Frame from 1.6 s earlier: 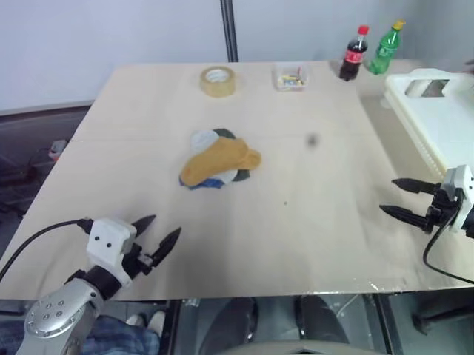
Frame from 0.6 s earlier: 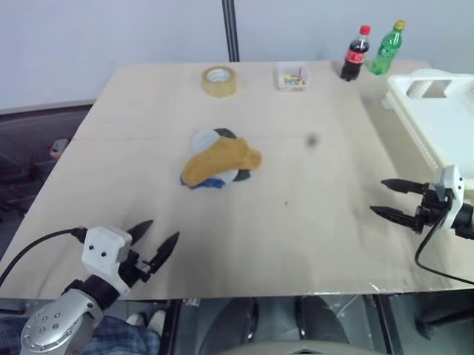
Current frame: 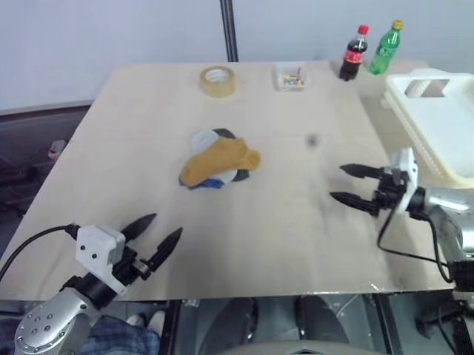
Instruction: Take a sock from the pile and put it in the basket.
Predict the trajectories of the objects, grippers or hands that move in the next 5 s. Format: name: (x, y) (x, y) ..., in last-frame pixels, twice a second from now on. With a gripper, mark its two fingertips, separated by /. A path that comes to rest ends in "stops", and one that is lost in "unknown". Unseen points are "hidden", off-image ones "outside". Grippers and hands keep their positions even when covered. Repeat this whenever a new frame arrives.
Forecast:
mustard yellow sock: (218, 161) (221, 161) (223, 160) (224, 160) (241, 162) (274, 170) (295, 180) (316, 190) (325, 195) stops
mustard yellow sock: (218, 157) (221, 156) (223, 155) (224, 155) (228, 156) (235, 156) stops
light gray sock: (213, 156) (215, 155) (217, 154) (218, 154) (218, 154) (219, 153) (221, 152) (224, 152) stops
blue sock: (210, 165) (212, 164) (214, 164) (214, 163) (215, 163) (216, 162) (218, 161) (220, 161) stops
dark green sock: (230, 155) (232, 154) (234, 153) (235, 153) (236, 153) (238, 153) (241, 152) stops
left gripper: (157, 213)/(183, 226) (192, 186)/(217, 197) (227, 159)/(252, 168) (234, 153)/(251, 158) (257, 159)/(262, 162) (285, 163)/(293, 167) (268, 159)/(283, 165) (252, 155)/(273, 163) (248, 155)/(271, 164) (253, 155)/(276, 167) (250, 156)/(253, 159)
right gripper: (339, 167)/(329, 194) (350, 175)/(338, 201) (361, 182)/(348, 208) (364, 183)/(351, 210) (366, 181)/(352, 208) (369, 179)/(354, 206) (372, 174)/(356, 202) (375, 169)/(359, 198) stops

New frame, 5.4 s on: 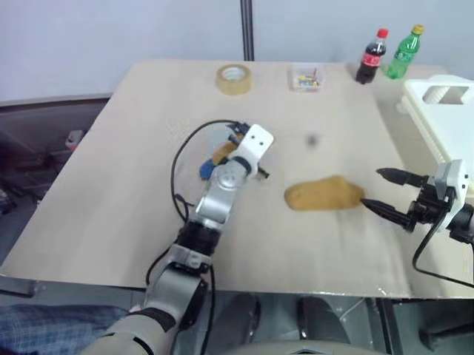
mustard yellow sock: (325, 195) (319, 193) (319, 193) (319, 193) (319, 193) (319, 193) (320, 193) (321, 193) (319, 193) (319, 193) (313, 192)
mustard yellow sock: (238, 149) (233, 152) (207, 155) (211, 157) (211, 155) (214, 155) (236, 152) (257, 149) (283, 149) (280, 152) (274, 153)
light gray sock: (230, 149) (224, 147) (199, 152) (200, 152) (200, 151) (201, 151) (201, 151) (201, 151) (198, 152) (197, 152) (191, 154)
blue sock: (226, 158) (218, 155) (194, 160) (195, 160) (196, 159) (197, 159) (198, 159) (198, 158) (196, 160) (195, 160) (189, 162)
dark green sock: (246, 148) (244, 148) (218, 151) (220, 151) (220, 149) (221, 149) (221, 149) (221, 149) (220, 150) (219, 150) (213, 151)
left gripper: (253, 146)/(257, 148) (247, 154)/(251, 156) (223, 156)/(227, 158) (222, 152)/(244, 162) (227, 152)/(231, 154) (227, 146)/(248, 154) (253, 141)/(268, 147) (279, 136)/(287, 140) (305, 135)/(313, 138) (294, 136)/(318, 143) (272, 140)/(297, 147)
right gripper: (376, 171)/(360, 200) (378, 175)/(361, 203) (377, 173)/(360, 200) (376, 172)/(358, 200) (375, 174)/(358, 202) (375, 174)/(358, 202) (373, 173)/(356, 201) (371, 172)/(355, 200) (371, 171)/(355, 199) (374, 167)/(355, 193) (351, 152)/(331, 174)

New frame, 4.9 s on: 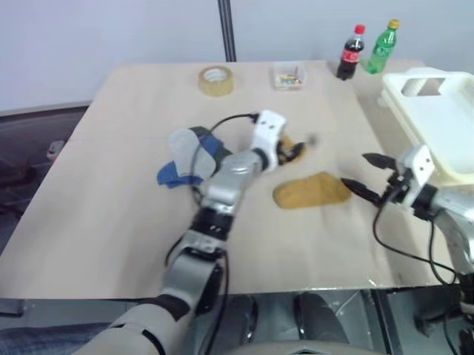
mustard yellow sock: (312, 192) (317, 192) (314, 192) (313, 192) (313, 192) (316, 192) (320, 192) (322, 192) (324, 191) (320, 189) (315, 187)
mustard yellow sock: (273, 152) (279, 153) (276, 152) (277, 152) (295, 165) (309, 182) (317, 184) (323, 185) (324, 189) (320, 187) (315, 186)
blue sock: (188, 163) (193, 160) (189, 161) (188, 161) (187, 162) (193, 161) stops
left gripper: (280, 137)/(305, 143) (241, 155)/(266, 162) (241, 158)/(264, 167) (250, 160)/(254, 163) (271, 174)/(274, 176) (281, 193)/(284, 196) (288, 199)/(291, 201) (292, 197)/(295, 199) (293, 196)/(296, 198) (283, 191)/(297, 196) (274, 186)/(297, 194)
right gripper: (361, 155)/(340, 179) (312, 141)/(295, 155) (305, 146)/(298, 156) (299, 152)/(296, 155) (318, 166)/(316, 168) (335, 182)/(332, 184) (345, 184)/(343, 187) (352, 188)/(350, 190) (369, 182)/(355, 192) (350, 179)/(335, 190) (332, 175)/(315, 187)

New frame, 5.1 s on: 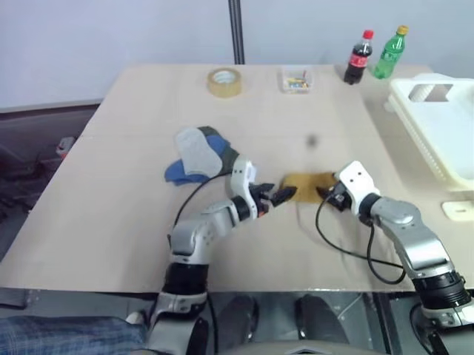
mustard yellow sock: (317, 187) (318, 185) (320, 183) (324, 184) (329, 187) (332, 189) (332, 189) (333, 188) (333, 188) (355, 178) (408, 154)
mustard yellow sock: (317, 186) (319, 184) (320, 182) (324, 183) (330, 186) (332, 187) (332, 187) (333, 187) (333, 187) (355, 177) (408, 153)
left gripper: (275, 185)/(298, 188) (291, 170)/(304, 173) (306, 155)/(311, 158) (320, 156)/(323, 159) (334, 165)/(337, 168) (342, 174)/(345, 176) (339, 175)/(342, 177) (332, 173)/(338, 178) (301, 181)/(314, 200) (290, 174)/(307, 203) (296, 156)/(316, 188)
right gripper: (332, 175)/(315, 188) (329, 175)/(315, 189) (326, 175)/(315, 191) (332, 174)/(317, 190) (341, 173)/(322, 189) (340, 174)/(321, 189) (341, 178)/(324, 191) (343, 185)/(327, 192) (338, 188)/(331, 192) (335, 189)/(333, 192) outside

